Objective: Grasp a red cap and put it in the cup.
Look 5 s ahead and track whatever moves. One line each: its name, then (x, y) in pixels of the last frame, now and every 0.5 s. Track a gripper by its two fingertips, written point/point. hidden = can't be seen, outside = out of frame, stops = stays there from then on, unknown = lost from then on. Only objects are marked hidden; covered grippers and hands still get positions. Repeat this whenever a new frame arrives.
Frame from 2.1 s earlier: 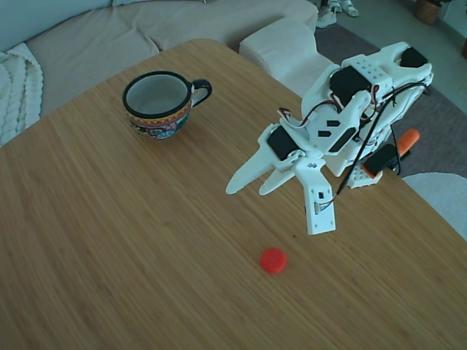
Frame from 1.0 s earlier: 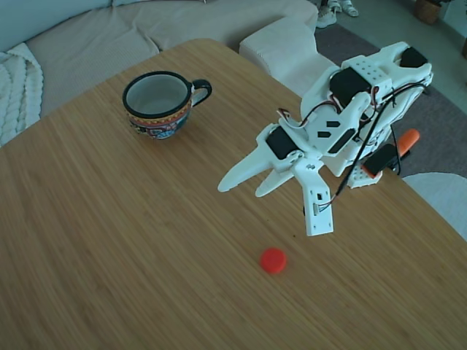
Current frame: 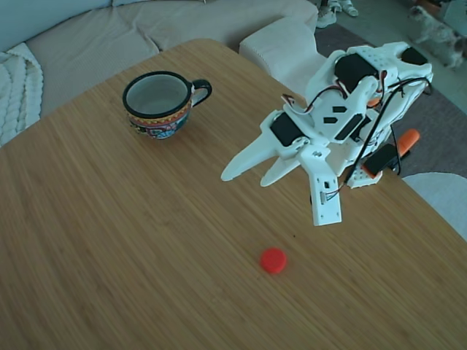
gripper: (258, 187)/(223, 182) (275, 160)/(238, 153) (314, 165)/(293, 169) (316, 186)/(295, 205) (311, 194)/(282, 226) (288, 204)/(251, 238) (279, 219)/(242, 254) (288, 241)/(258, 279) (290, 240)/(262, 277) stops

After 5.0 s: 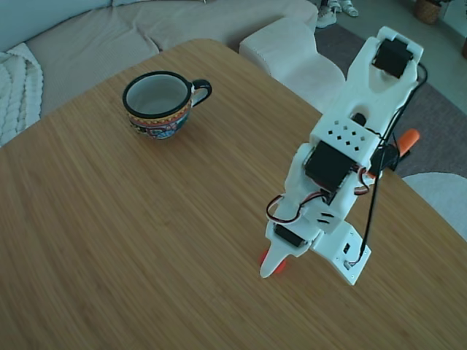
red bottle cap: (273, 260) (273, 260) (273, 260) (273, 260) (273, 260) (273, 260) (274, 260) (276, 258) (279, 254) (278, 251) (268, 243)
gripper: (291, 242)/(265, 276) (290, 243)/(264, 278) (282, 245)/(254, 278) (279, 249)/(251, 282) (279, 247)/(250, 280) (277, 246)/(248, 278) (285, 252)/(259, 286) (285, 249)/(258, 283) (286, 248)/(264, 276) (282, 247)/(271, 259) (276, 242)/(265, 254)

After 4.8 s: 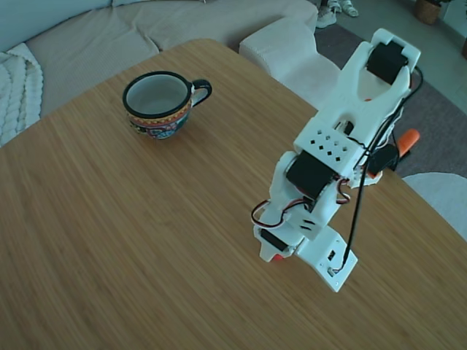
red bottle cap: (274, 248) (254, 230) (198, 159) (167, 119) hidden hidden hidden hidden hidden hidden (157, 117)
gripper: (280, 246)/(270, 258) (259, 233)/(246, 243) (195, 178)/(177, 180) (163, 95)/(146, 88) (163, 73)/(148, 66) (154, 84)/(139, 78) (166, 92)/(152, 87) (164, 91)/(142, 83) (160, 80)/(113, 63) (148, 98)/(92, 83) (148, 95)/(83, 72)

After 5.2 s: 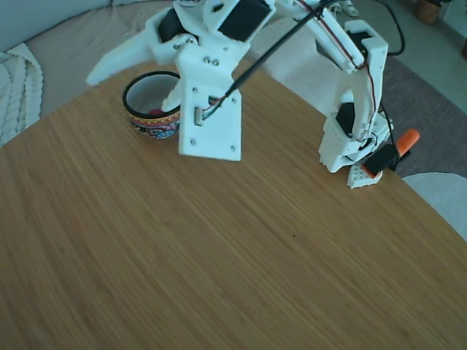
gripper: (159, 108)/(89, 89) (208, 148)/(139, 153) (227, 163)/(166, 171) (231, 171)/(207, 173) (238, 184)/(232, 185) (247, 197)/(246, 197) (246, 200)/(245, 200) (248, 206)/(247, 206) (252, 206)/(251, 207) (256, 199)/(255, 199) (259, 195)/(258, 195)

